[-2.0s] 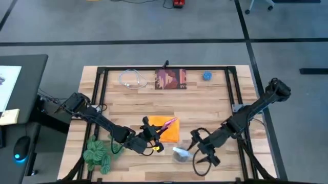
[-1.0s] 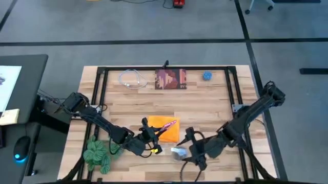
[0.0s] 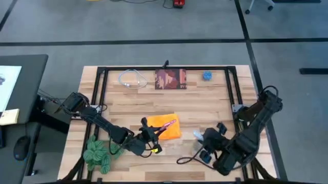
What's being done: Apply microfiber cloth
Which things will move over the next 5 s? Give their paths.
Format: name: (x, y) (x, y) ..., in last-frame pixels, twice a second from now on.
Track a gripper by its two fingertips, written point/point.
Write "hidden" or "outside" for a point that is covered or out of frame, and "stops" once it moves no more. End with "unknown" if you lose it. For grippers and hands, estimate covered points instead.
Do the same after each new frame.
clear spray bottle: (200, 143) (195, 145) (190, 144) (189, 144) (189, 145) (189, 145) (189, 145) (186, 149) (185, 151) stops
right gripper: (201, 135)/(198, 141) (196, 135)/(192, 140) (193, 134)/(189, 140) (194, 135)/(190, 145) (201, 136)/(202, 148) (197, 139)/(200, 150) (195, 140)/(199, 151) (195, 143)/(198, 154) (198, 140)/(200, 151) (201, 131)/(202, 143) (203, 130)/(204, 142)

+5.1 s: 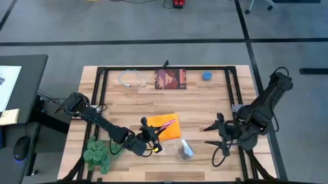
clear spray bottle: (185, 151) (185, 151) (184, 151) (183, 151) (183, 151) (183, 151) (183, 151) (186, 150) (191, 148) (194, 144) (203, 129)
right gripper: (203, 130)/(204, 142) (200, 134)/(201, 146) (194, 139)/(195, 150) (193, 141)/(196, 152) (187, 141)/(191, 157) (179, 140)/(183, 158) (177, 140)/(181, 158) (181, 141)/(185, 156) (187, 140)/(190, 152) (193, 134)/(193, 144) (202, 123)/(202, 129)

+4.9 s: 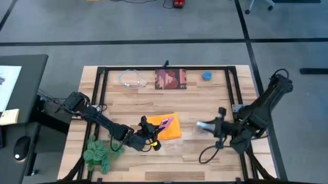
pink phone: (166, 124) (163, 123) (161, 123) (159, 122) (157, 123) (155, 124) (154, 125) (155, 124) (164, 125) (167, 125) (167, 124)
clear spray bottle: (203, 129) (203, 128) (203, 127) (203, 126) (203, 125) (203, 124) (203, 121) (203, 112) (202, 110) stops
left gripper: (162, 126)/(166, 127) (160, 125)/(164, 127) (158, 124)/(162, 126) (157, 124)/(160, 125) (155, 125)/(158, 126) (154, 126)/(157, 127) (153, 127)/(156, 127) (154, 126)/(157, 127) (161, 127)/(163, 128) (163, 126)/(165, 128) (163, 125)/(165, 127)
right gripper: (202, 122)/(202, 129) (202, 124)/(202, 132) (202, 126)/(203, 135) (201, 128)/(203, 138) (202, 129)/(202, 137) (202, 131)/(201, 136) (201, 132)/(199, 135) (196, 134)/(195, 137) (187, 135)/(186, 140) (182, 135)/(182, 139) (180, 134)/(179, 138)

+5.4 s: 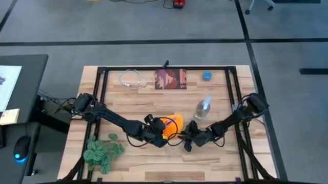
pink phone: (168, 123) (168, 124) (167, 125) (166, 126) (168, 130) (171, 134) stops
orange microfiber cloth: (169, 127) (169, 129) (168, 129) (168, 130) (169, 132) (169, 136) stops
left gripper: (163, 125)/(166, 127) (163, 125)/(166, 127) (163, 126)/(165, 128) (162, 127)/(164, 129) (164, 130)/(166, 132) (166, 134)/(167, 136) stops
right gripper: (178, 134)/(177, 137) (179, 138)/(179, 141) (181, 139)/(179, 145) (178, 137)/(177, 142) (173, 137)/(173, 139) (172, 136)/(171, 138) (174, 135)/(173, 137) (173, 136)/(172, 138) (171, 137)/(170, 139) (168, 138)/(168, 140) (173, 136)/(172, 138)

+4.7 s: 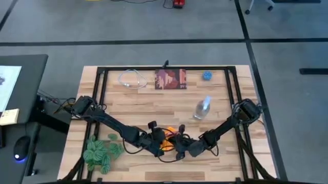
pink phone: (170, 134) (171, 134) (171, 134) (171, 135) (171, 135) (172, 135) (173, 133) (174, 130) stops
left gripper: (166, 134)/(167, 136) (166, 134)/(168, 136) (166, 134)/(168, 136) (166, 135)/(168, 137) (166, 135)/(168, 137) (166, 135)/(168, 137) (167, 134)/(169, 135) (170, 131)/(172, 132) stops
right gripper: (168, 138)/(167, 140) (175, 136)/(174, 138) (175, 136)/(175, 138) (174, 138)/(173, 140) (170, 138)/(170, 140) (174, 135)/(174, 137) (176, 135)/(175, 137) (174, 138)/(174, 140) (173, 140)/(172, 142) (173, 140)/(172, 142) (177, 138)/(177, 140)

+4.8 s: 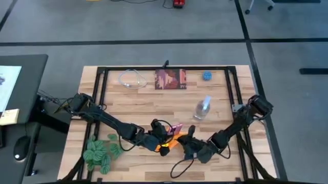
left gripper: (171, 130)/(174, 130) (171, 131)/(174, 131) (171, 132)/(174, 133) (171, 132)/(173, 133) (171, 132)/(173, 133) (170, 133)/(172, 134) stops

